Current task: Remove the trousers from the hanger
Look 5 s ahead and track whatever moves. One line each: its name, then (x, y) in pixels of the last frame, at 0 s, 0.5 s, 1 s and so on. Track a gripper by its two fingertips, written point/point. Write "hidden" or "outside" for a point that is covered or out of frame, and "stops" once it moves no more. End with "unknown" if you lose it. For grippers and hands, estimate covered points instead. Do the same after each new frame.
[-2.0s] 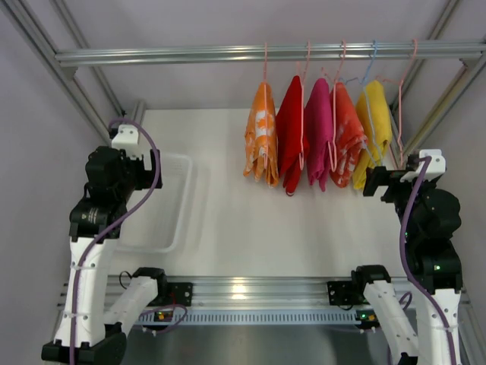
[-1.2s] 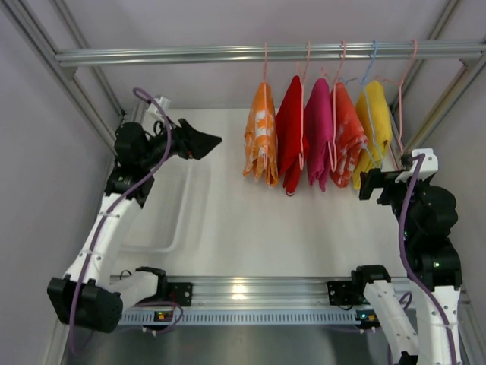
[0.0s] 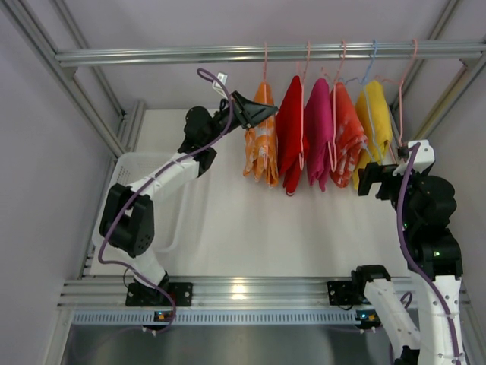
orange and white trousers: (261, 137) (261, 134) (266, 135) (243, 160) (245, 173) (239, 175) (236, 177) (229, 178) (240, 177) (244, 168) (249, 158)
pink wire hanger: (266, 109) (268, 103) (261, 104) (249, 132) (237, 146) (233, 145) (231, 146) (227, 144) (237, 141) (243, 129) (247, 118)
robot's left gripper: (276, 108)/(277, 108) (278, 102)/(278, 102) (275, 104)/(275, 104) (260, 130)/(260, 130) (248, 149)/(248, 149) (242, 147)/(242, 147) (242, 147)/(242, 147) (241, 146)/(241, 146) (189, 147)/(210, 164) (193, 180)/(216, 201) (208, 170)/(229, 195)
robot's right gripper: (361, 169)/(396, 165) (360, 169)/(395, 165) (353, 166)/(388, 158) (339, 147)/(368, 138) (284, 122)/(292, 119) (234, 127)/(241, 124) (220, 128)/(227, 127) (211, 128)/(212, 128) (222, 126)/(222, 126) (228, 110)/(228, 110) (231, 101)/(231, 101)

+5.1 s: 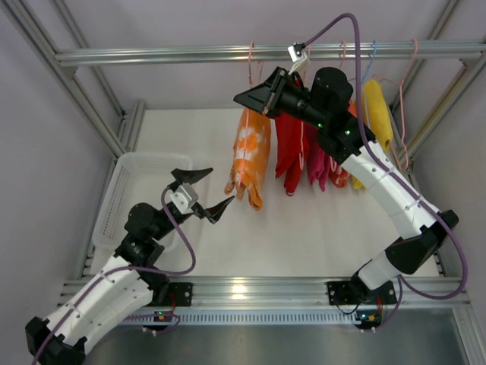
orange and white trousers: (251, 156) (258, 154) (259, 154) (259, 154) (256, 151) (245, 140) (227, 125) (171, 119) (92, 172) (91, 205) (147, 208)
pink wire hanger: (248, 116) (254, 113) (257, 113) (260, 115) (262, 125) (262, 132) (262, 138) (265, 140) (270, 140) stops
robot's left gripper: (214, 170)/(235, 195) (226, 157)/(250, 178) (225, 150)/(249, 169) (235, 152)/(251, 166) (243, 152)/(245, 153) (237, 137)/(239, 138) (208, 95)/(210, 97) (137, 91)/(141, 92) (73, 153)/(77, 153) (68, 190)/(71, 190) (147, 177)/(149, 178)
robot's right gripper: (235, 97)/(235, 97) (242, 94)/(243, 94) (247, 91)/(247, 91) (247, 95)/(247, 95) (253, 112)/(254, 112) (255, 128)/(256, 128) (256, 137)/(256, 137) (260, 137)/(260, 137) (264, 139)/(264, 139) stops

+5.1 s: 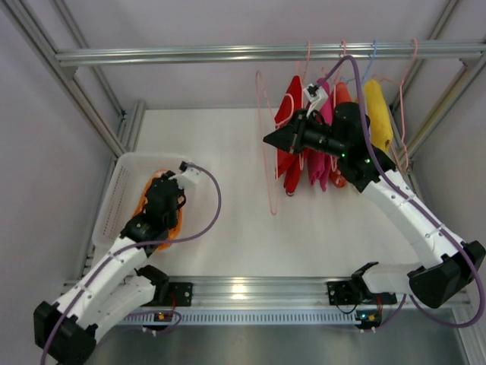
pink wire hanger: (270, 137) (278, 135) (265, 139) (236, 141) (230, 145) (230, 139) (232, 118) (244, 92) (245, 99) (241, 104) (242, 104)
robot's left gripper: (155, 179)/(156, 180) (152, 169)/(178, 178) (165, 141)/(191, 162) (212, 165)/(228, 184) (220, 163)/(235, 174) (226, 162)/(226, 162) (225, 146)/(225, 146) (245, 110)/(245, 110) (236, 117)/(261, 116) (181, 132)/(211, 140) (114, 176)/(149, 175)
robot's right gripper: (265, 138)/(265, 138) (274, 138)/(274, 138) (256, 140)/(256, 140) (226, 135)/(226, 135) (221, 139)/(221, 139) (217, 139)/(226, 139) (238, 146)/(264, 141) (281, 128)/(307, 125) (295, 129)/(320, 127) (344, 134)/(379, 126) (368, 166)/(405, 166)

